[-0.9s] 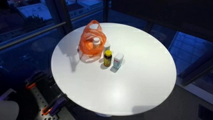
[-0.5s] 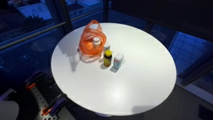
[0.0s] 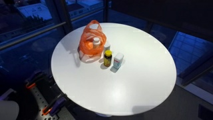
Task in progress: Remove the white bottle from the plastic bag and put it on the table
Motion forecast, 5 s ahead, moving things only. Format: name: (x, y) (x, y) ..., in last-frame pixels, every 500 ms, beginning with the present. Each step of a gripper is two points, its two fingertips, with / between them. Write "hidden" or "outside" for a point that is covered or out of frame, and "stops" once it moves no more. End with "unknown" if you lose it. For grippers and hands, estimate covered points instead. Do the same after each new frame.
gripper: (9, 4)/outside (26, 5)/outside (49, 12)/(49, 5) (66, 22)/(65, 14) (79, 29)/(78, 22) (87, 33)/(86, 26) (87, 34)/(87, 27) (88, 36)/(87, 29) (93, 38)/(92, 31) (97, 42)/(95, 35) (98, 42)/(97, 38)

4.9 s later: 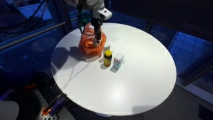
white bottle: (97, 44) (99, 39) (101, 31) (109, 30) (113, 36) (114, 43) (116, 49) stops
gripper: (98, 43)/(97, 38) (100, 37)/(100, 34) (102, 29)/(101, 26) (110, 27)/(111, 23) (117, 34)/(118, 31) (118, 42)/(119, 39) (118, 47)/(119, 43) (113, 45)/(114, 39) (106, 35)/(104, 29) (100, 23)/(94, 18) (96, 10)/(87, 5)

